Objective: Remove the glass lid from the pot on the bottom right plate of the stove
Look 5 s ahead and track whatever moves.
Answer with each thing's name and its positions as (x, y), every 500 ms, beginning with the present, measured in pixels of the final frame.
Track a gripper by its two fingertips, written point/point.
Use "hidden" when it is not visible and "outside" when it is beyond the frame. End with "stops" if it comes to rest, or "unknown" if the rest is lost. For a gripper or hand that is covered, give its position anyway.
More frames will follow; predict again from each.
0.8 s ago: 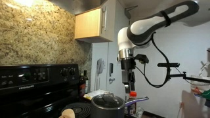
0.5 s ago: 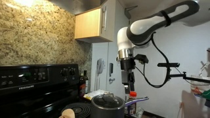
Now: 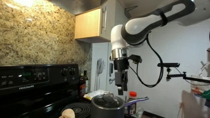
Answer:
glass pot lid: (108, 101) (108, 101) (108, 101) (107, 101) (109, 99) (105, 105) (101, 111) (99, 115) (66, 117) hidden hidden
black two-finger gripper: (120, 95)/(125, 91) (110, 97)/(115, 91) (107, 99)/(111, 96) (107, 99)/(109, 97) (109, 97)/(111, 95) (105, 103)/(107, 101) (101, 109)/(103, 106) (100, 111)/(101, 109) outside outside outside

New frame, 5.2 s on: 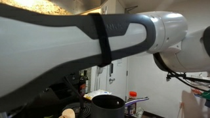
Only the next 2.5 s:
black two-finger gripper: outside outside (48, 117)/(58, 116) (58, 117)/(70, 117) (76, 117)/(90, 117) (94, 117)/(110, 117)

